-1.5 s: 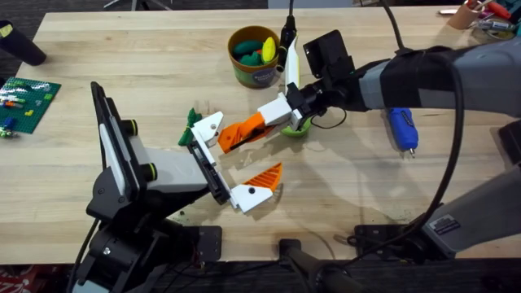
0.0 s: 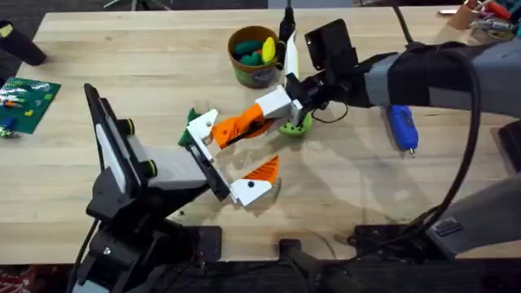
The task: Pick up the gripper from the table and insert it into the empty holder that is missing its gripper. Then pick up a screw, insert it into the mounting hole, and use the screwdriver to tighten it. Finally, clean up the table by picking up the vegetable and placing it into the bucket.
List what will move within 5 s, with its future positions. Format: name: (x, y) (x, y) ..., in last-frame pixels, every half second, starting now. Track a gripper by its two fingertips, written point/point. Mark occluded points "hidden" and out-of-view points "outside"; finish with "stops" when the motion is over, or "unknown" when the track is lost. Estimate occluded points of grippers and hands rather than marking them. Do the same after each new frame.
orange gripper finger: (233, 129) (228, 127) (228, 126) (228, 126) (226, 126) (222, 123) (219, 121) (217, 119) stops
left gripper: (249, 116)/(278, 155) (245, 113)/(275, 150) (249, 116)/(277, 155) (252, 119)/(278, 157) (252, 118)/(277, 155) (249, 115)/(274, 151) (246, 112)/(272, 147) (244, 111)/(271, 145) (242, 109)/(269, 143) stops
right gripper: (221, 149)/(225, 146) (215, 146)/(220, 143) (216, 146)/(221, 143) (211, 146)/(216, 144) (204, 146)/(210, 144) (201, 144)/(207, 142) (199, 142)/(205, 140) (197, 140)/(203, 138) stops

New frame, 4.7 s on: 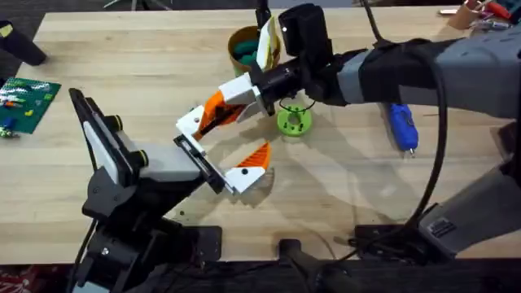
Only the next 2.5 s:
orange gripper finger: (215, 117) (215, 116) (214, 116) (215, 117) (220, 121) (233, 130)
left gripper: (242, 107)/(269, 142) (242, 107)/(269, 141) (242, 107)/(269, 140) (242, 108)/(269, 140) (247, 115)/(272, 148) (259, 128)/(284, 170)
right gripper: (195, 138)/(201, 136) (195, 138)/(201, 136) (195, 137)/(200, 135) (195, 136)/(201, 135) (198, 129)/(205, 133) (203, 111)/(212, 124)

